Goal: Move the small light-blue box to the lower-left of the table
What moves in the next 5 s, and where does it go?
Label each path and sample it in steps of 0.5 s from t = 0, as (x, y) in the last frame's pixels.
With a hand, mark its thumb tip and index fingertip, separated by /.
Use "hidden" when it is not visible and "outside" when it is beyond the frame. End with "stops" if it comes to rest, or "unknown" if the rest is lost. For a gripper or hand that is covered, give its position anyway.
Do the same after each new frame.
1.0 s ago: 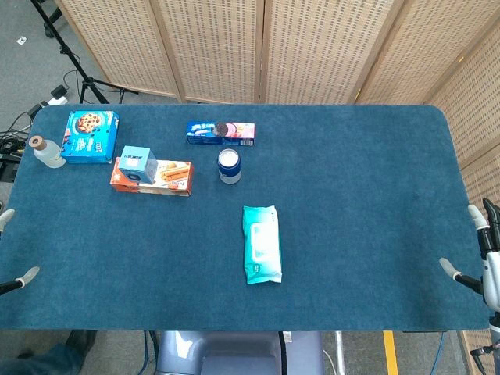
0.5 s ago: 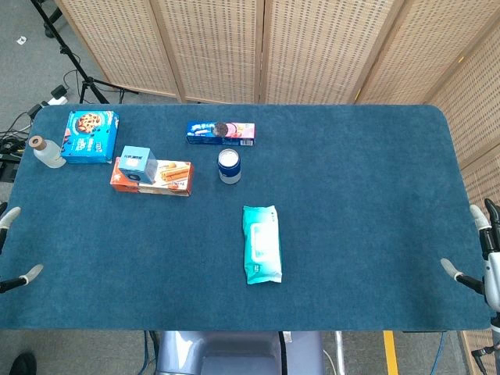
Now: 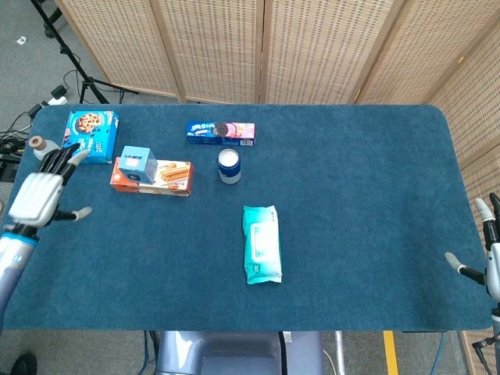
small light-blue box: (138, 164) (138, 164) (138, 164) (136, 165) (118, 217) (113, 239) (112, 241) (111, 242) (104, 245) (104, 270) (109, 263)
left robot hand: (91, 209)/(89, 151) (123, 185)/(131, 130) (135, 181)/(140, 141) (136, 181)/(142, 146) (117, 233)/(125, 199) (112, 258)/(123, 212) (102, 262)/(110, 213) (104, 259)/(112, 220) (99, 260)/(108, 227) (97, 280)/(110, 247) (105, 267)/(120, 217)
right robot hand: (446, 253)/(477, 199) (449, 249)/(480, 195) (452, 247)/(483, 193) (450, 248)/(481, 194) (450, 250)/(482, 196) (453, 251)/(487, 196) (453, 251)/(488, 197) (450, 252)/(484, 197) (448, 252)/(481, 198) (445, 252)/(475, 198) (445, 253)/(476, 198)

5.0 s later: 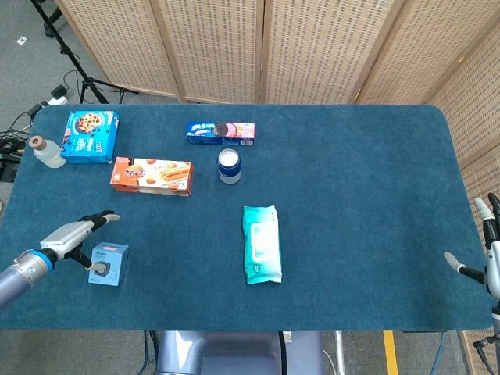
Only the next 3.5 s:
small light-blue box: (109, 263) (109, 249) (109, 249) (105, 245) (95, 259) (92, 270) (97, 256) (99, 259)
left robot hand: (105, 267)/(120, 217) (94, 267)/(108, 215) (102, 271)/(117, 222) (98, 260)/(112, 223) (87, 270)/(106, 236) (89, 275)/(107, 244) (99, 252)/(111, 206) (84, 237)/(87, 184)

